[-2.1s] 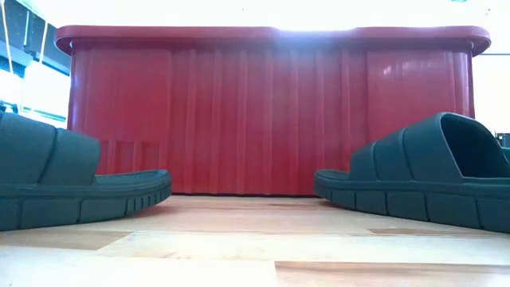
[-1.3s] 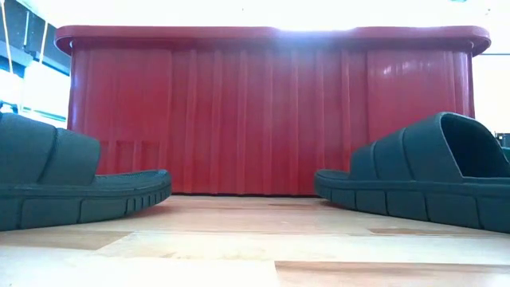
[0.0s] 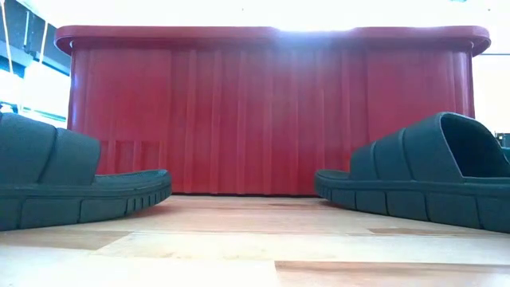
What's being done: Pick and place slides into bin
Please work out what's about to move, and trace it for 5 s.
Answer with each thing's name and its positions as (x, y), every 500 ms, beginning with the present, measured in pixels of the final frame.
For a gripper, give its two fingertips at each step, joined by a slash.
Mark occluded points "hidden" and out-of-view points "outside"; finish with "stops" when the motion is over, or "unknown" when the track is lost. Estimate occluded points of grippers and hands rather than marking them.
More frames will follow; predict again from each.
dark slide sandal: (508, 158) (508, 158) (508, 158) (508, 158) (508, 158) (508, 158) (508, 158) (499, 131) (478, 63) hidden (320, 8)

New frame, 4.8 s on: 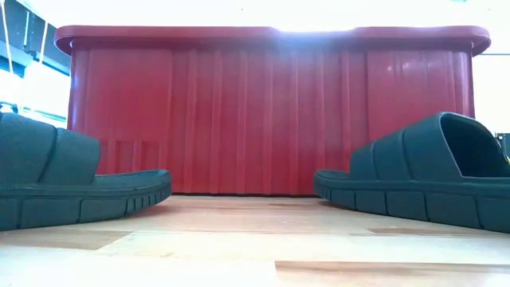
right gripper: outside outside (318, 83)/(331, 83) (314, 127)/(330, 127) (308, 121)/(340, 121) (316, 76)/(349, 76) (277, 24)/(323, 20) outside outside outside outside

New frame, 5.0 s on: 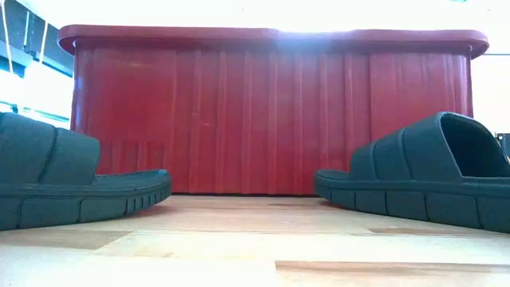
dark slide sandal: (40, 175) (40, 175) (55, 174) (59, 174) stops
dark slide sandal: hidden hidden hidden hidden (255, 6) (263, 19) hidden hidden hidden hidden hidden
left gripper: outside outside outside outside outside outside (265, 76)/(274, 76) (267, 103)/(276, 103) (269, 131)/(278, 131) (269, 139)/(280, 139) (268, 137)/(287, 137)

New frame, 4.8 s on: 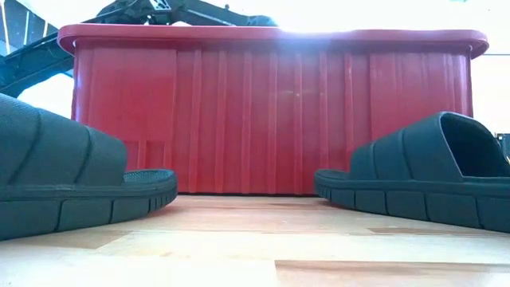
left gripper: (269, 138)/(282, 138) (267, 136)/(292, 136) (276, 101)/(298, 105) (285, 67)/(303, 74) outside outside outside outside outside outside outside

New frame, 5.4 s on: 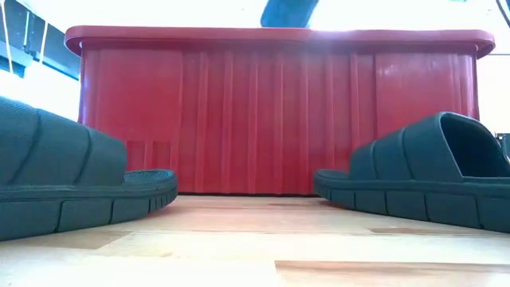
right gripper: outside outside (283, 132)/(295, 132) (278, 130)/(295, 130) (273, 129)/(296, 129) (267, 128)/(296, 128) (255, 72)/(291, 76) (258, 28)/(316, 31) outside outside outside

